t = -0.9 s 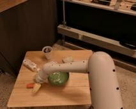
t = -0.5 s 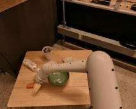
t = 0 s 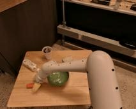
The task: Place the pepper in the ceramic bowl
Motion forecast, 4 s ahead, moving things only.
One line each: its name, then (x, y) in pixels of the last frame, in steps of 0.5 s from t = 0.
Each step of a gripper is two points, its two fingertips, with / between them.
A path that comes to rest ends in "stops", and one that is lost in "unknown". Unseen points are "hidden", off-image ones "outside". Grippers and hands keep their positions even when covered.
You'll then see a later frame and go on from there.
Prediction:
orange-red pepper: (33, 85) (34, 84) (34, 83) (35, 81) (38, 77) (41, 73) (45, 71) (45, 70) (46, 70)
robot's right gripper: (31, 91)/(31, 80) (31, 87)/(31, 83) (31, 84)/(31, 81) (33, 82)/(33, 78) (36, 78)/(37, 75) (41, 74)/(41, 71) (45, 71)/(45, 68) (45, 74)/(46, 66) (46, 74)/(46, 65)

